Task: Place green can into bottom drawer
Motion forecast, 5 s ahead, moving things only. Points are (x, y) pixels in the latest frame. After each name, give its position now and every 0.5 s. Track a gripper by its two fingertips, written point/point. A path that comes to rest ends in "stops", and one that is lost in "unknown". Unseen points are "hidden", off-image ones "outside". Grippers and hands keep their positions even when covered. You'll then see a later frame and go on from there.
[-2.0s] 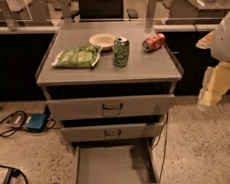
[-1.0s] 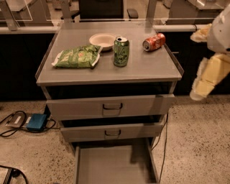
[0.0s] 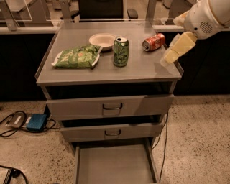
green can: (121, 52) (121, 52) (121, 52) (121, 52) (121, 52) (121, 52) (121, 52) (120, 52) (119, 53) (124, 48) (129, 44)
robot gripper: (164, 63)/(173, 21) (157, 60)/(167, 22) (148, 57)/(159, 23) (138, 52)/(150, 25) (123, 53)/(135, 30) (115, 58)/(126, 37) (112, 60)/(123, 40) (113, 57)/(120, 43) (114, 54)/(117, 47) (120, 50)/(123, 43) (125, 46)/(128, 38)

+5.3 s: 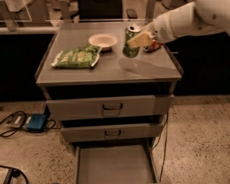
green can: (132, 41) (144, 44) (148, 60) (148, 75) (144, 80) (135, 110) (130, 141) (130, 143) (130, 145) (130, 148) (129, 153)
robot gripper: (128, 43)/(132, 36) (140, 48)/(143, 38) (144, 65)/(148, 53) (144, 80)/(148, 68) (140, 85)/(144, 73) (132, 115)/(135, 105) (127, 145)/(130, 135) (126, 148)/(130, 138) (126, 150)/(131, 141) (126, 153)/(131, 145) (125, 157)/(130, 149)

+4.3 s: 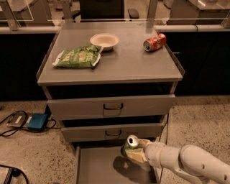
green can: (130, 147) (129, 151) (129, 155) (128, 158) (127, 158) (126, 158) (124, 158) (122, 158) stops
robot gripper: (126, 152)/(131, 143) (125, 156)/(130, 147) (125, 160)/(129, 152) (124, 162)/(128, 155) (123, 161)/(128, 154) (122, 161)/(127, 154) (120, 161)/(126, 155) (119, 162)/(124, 155) stops

